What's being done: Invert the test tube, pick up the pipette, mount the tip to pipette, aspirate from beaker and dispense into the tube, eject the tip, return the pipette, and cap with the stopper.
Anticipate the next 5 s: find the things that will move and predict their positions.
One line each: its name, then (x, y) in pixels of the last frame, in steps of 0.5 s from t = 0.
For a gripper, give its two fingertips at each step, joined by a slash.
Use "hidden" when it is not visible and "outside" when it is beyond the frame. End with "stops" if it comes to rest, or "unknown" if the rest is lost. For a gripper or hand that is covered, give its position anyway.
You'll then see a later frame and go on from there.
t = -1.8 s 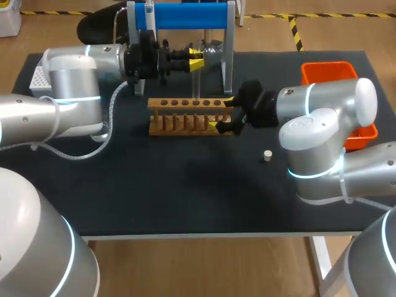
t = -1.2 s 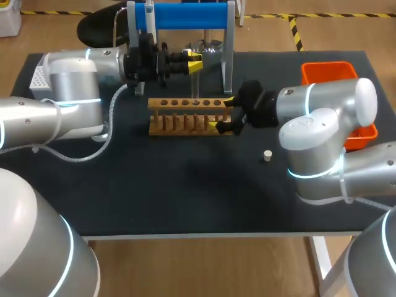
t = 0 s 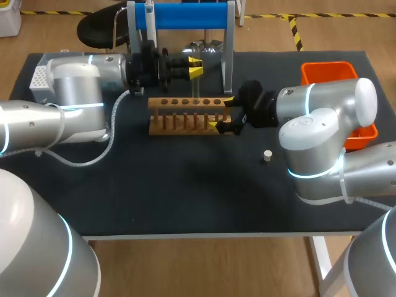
clear glass test tube: (196, 76) (197, 79) (197, 80) (197, 81) (195, 86) (195, 88) (195, 89) (195, 90) (196, 91) (196, 92) (196, 95)
robot's left gripper: (203, 63)/(203, 68) (204, 67)/(205, 71) (204, 69)/(205, 73) (204, 71)/(205, 75) (202, 73)/(203, 77) (201, 76)/(202, 80) (201, 76)/(202, 81) (201, 78)/(202, 83) (202, 79)/(203, 84) (202, 81)/(203, 85) (202, 79)/(204, 88)

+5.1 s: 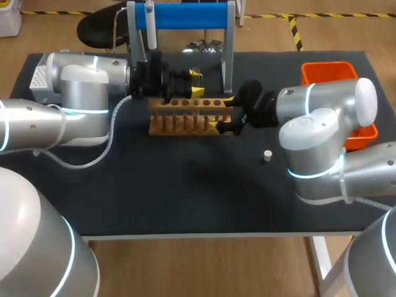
robot's left gripper: (202, 78)/(204, 89) (194, 73)/(197, 90) (156, 77)/(164, 94) (138, 75)/(149, 91) (62, 83)/(82, 93) (39, 85)/(66, 91) (42, 80)/(70, 85) (45, 75)/(72, 79) (50, 71)/(74, 74) (51, 69)/(70, 71) (54, 67)/(68, 68)

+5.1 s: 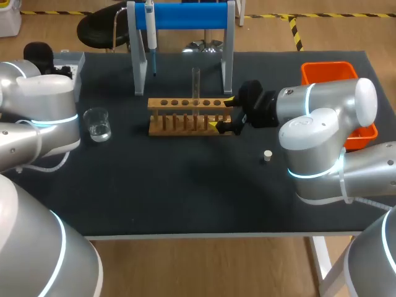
robot's left gripper: (54, 66)/(68, 68) (56, 66)/(69, 68) (58, 68)/(69, 69) (58, 68)/(69, 70) (60, 68)/(68, 70) (62, 69)/(66, 70) (63, 69)/(65, 69) (62, 66)/(64, 67) (61, 62)/(63, 63) (60, 58)/(62, 58) (58, 52)/(60, 52)

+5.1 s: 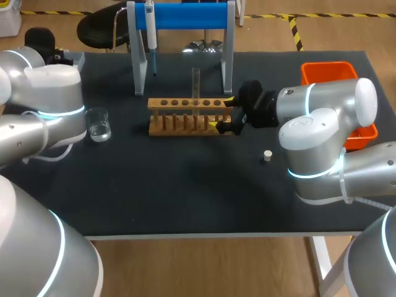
translucent blue pipette tip: hidden hidden hidden (108, 67) (119, 70) (140, 78) (176, 95) (190, 102) stops
robot's left gripper: (58, 51)/(60, 51) (61, 44)/(63, 44) (87, 40)/(89, 41) (98, 57)/(100, 58) (93, 57)/(94, 58) (148, 69)/(149, 71) (192, 91)/(193, 93) (198, 93)/(198, 94) stops
robot's right gripper: (209, 125)/(222, 105) (209, 125)/(222, 105) (209, 125)/(222, 105) (209, 125)/(222, 105) (209, 125)/(222, 105) (209, 125)/(222, 105) (209, 125)/(222, 105) (209, 125)/(222, 105) (207, 126)/(218, 105) (219, 124)/(224, 99) (222, 121)/(223, 95)

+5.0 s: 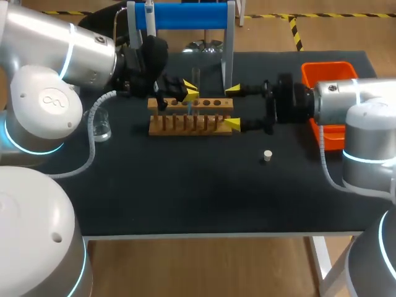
translucent blue pipette tip: (189, 102) (191, 103) (192, 104) (193, 104) (193, 104) (193, 104) (193, 104) (193, 104) (205, 104) (231, 106) (255, 111)
robot's left gripper: (197, 92)/(197, 93) (201, 94)/(202, 96) (201, 95)/(202, 97) (201, 95)/(202, 97) (201, 95)/(202, 97) (201, 95)/(202, 97) (201, 95)/(202, 97) (201, 95)/(201, 97) (199, 88)/(203, 104) (198, 82)/(205, 110) (198, 82)/(205, 110)
robot's right gripper: (222, 121)/(223, 95) (213, 120)/(211, 94) (209, 121)/(204, 94) (201, 124)/(194, 98) (194, 122)/(188, 98) (188, 117)/(183, 102) (184, 114)/(181, 103) (183, 109)/(182, 107) (187, 107)/(187, 106) (225, 110)/(225, 108) (258, 117)/(258, 116)

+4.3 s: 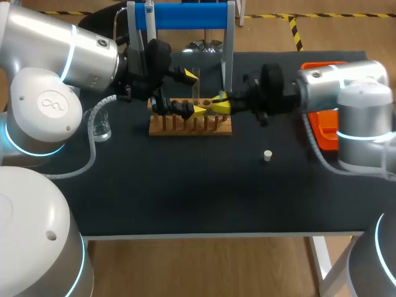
translucent blue pipette tip: (222, 103) (245, 109) (269, 115) (279, 117) stops
robot's left gripper: (198, 83)/(205, 110) (198, 82)/(205, 110) (198, 82)/(205, 110) (198, 82)/(205, 110) (150, 57)/(168, 81) (123, 37)/(148, 54) (119, 29)/(149, 40) (122, 28)/(153, 33) (129, 23)/(160, 26) (134, 19)/(164, 23) (143, 18)/(157, 20)
robot's right gripper: (209, 106)/(208, 105) (247, 115)/(246, 113) (267, 119)/(267, 117) stops

